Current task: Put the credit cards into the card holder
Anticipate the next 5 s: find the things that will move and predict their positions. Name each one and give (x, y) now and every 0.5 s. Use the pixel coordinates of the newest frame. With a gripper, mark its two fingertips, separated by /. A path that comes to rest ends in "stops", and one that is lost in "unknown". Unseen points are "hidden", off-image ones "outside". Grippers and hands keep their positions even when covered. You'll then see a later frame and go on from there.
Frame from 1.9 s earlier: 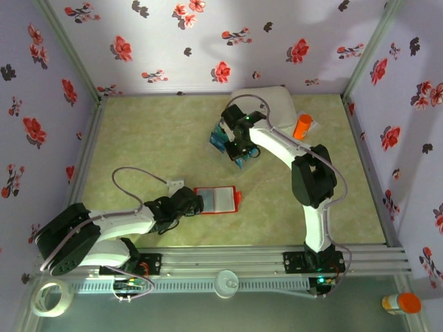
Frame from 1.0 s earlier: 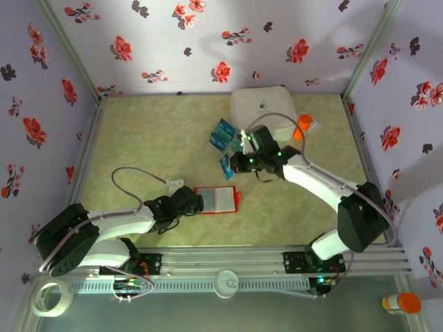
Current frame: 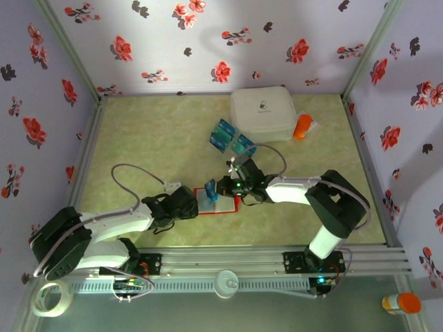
blue credit card: (211, 192) (210, 192) (210, 190) (210, 189) (220, 190) (220, 189) (219, 190) (218, 192) (218, 192) stops
robot's right gripper: (216, 189)/(217, 189) (215, 190)/(215, 190) (215, 189)/(215, 189) (215, 187)/(215, 187) (226, 190)/(226, 190) (225, 187)/(225, 187) (223, 190)/(223, 190) (223, 191)/(224, 191) (222, 191)/(223, 191) (222, 192)/(223, 192) (223, 195)/(223, 195)

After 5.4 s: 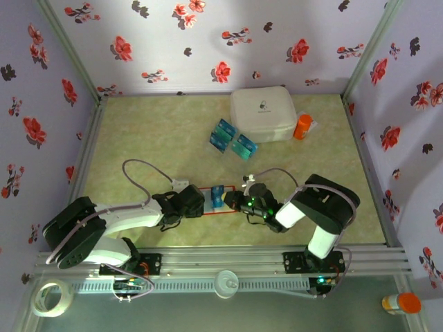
blue credit card: (218, 196) (218, 199) (219, 199) (219, 200) (218, 200) (217, 200) (217, 200) (214, 200) (211, 200) (208, 200) (207, 200)
robot's right gripper: (223, 196)/(223, 197) (224, 199)/(224, 199) (225, 200)/(225, 200) (224, 201)/(224, 201) (223, 201)/(224, 201) (222, 200)/(222, 201) (215, 197)/(224, 199) (222, 194)/(223, 194) (214, 196)/(214, 196) (212, 196)/(213, 196) (215, 201)/(215, 201)

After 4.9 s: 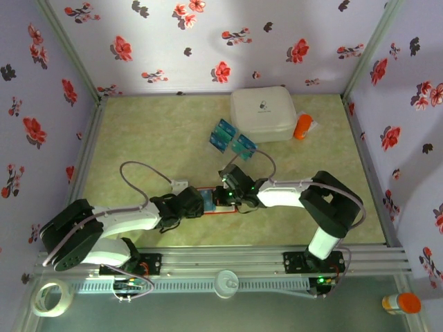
robot's left gripper: (176, 205)/(198, 204) (176, 205)/(198, 204) (175, 205)/(198, 203) (169, 205)/(191, 201) (168, 205)/(191, 201) (168, 205)/(191, 201) (174, 198)/(197, 193) (184, 198)/(207, 195) (193, 201)/(217, 199) stops
robot's right gripper: (214, 199)/(214, 199) (212, 203)/(213, 203) (213, 202)/(213, 202) (216, 192)/(216, 192) (214, 196)/(214, 196) (212, 196)/(213, 196) (218, 184)/(219, 184) (223, 185)/(226, 185) (226, 190)/(227, 190) (228, 193)/(229, 193) (224, 193)/(224, 193)

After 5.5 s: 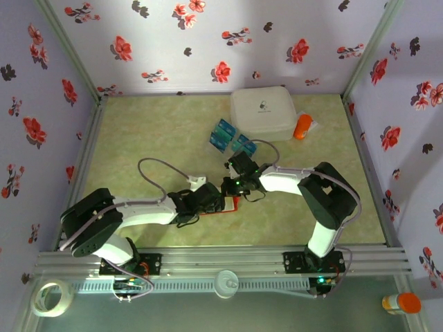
robot's right gripper: (223, 193)/(223, 193) (221, 193)/(224, 193) (220, 187)/(229, 187) (230, 189)/(231, 189) (230, 189)/(231, 189) (227, 192)/(227, 192) (224, 193)/(224, 193) (220, 189)/(227, 189) (219, 188)/(228, 188) (217, 187)/(225, 188) (215, 186)/(222, 188)

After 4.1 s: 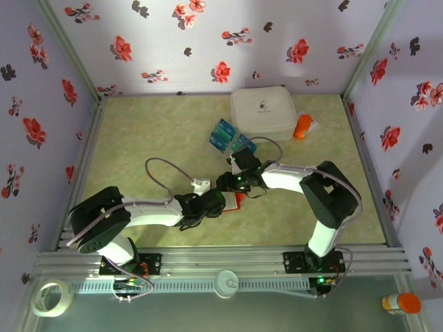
robot's left gripper: (200, 204)/(217, 204) (200, 203)/(217, 203) (195, 201)/(215, 200) (176, 201)/(196, 198) (170, 204)/(190, 200) (169, 204)/(189, 200) (170, 207)/(190, 203) (177, 204)/(198, 201) stops
robot's right gripper: (219, 188)/(228, 189) (216, 187)/(224, 188) (214, 185)/(221, 187) (208, 189)/(215, 191) (199, 194)/(207, 196) (199, 193)/(205, 195) (205, 193)/(205, 193) (204, 194)/(204, 194) (203, 193)/(203, 194) (206, 190)/(206, 190) (210, 196)/(210, 196)

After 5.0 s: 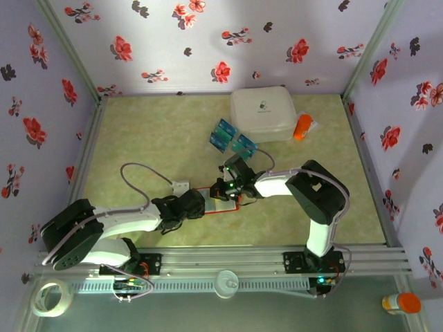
teal credit card: (240, 149) (240, 149) hidden (240, 149) (240, 149) (240, 149) (241, 149) (237, 145) (235, 161) (230, 177) (226, 186)
robot's right gripper: (210, 196)/(210, 196) (210, 195)/(210, 195) (213, 188)/(214, 189) (230, 134)/(238, 133) (242, 147)/(248, 145) (241, 147)/(245, 145) (241, 146)/(241, 146) (238, 142)/(238, 141) (239, 158)/(239, 158) (234, 182)/(235, 182) (231, 188)/(232, 189)

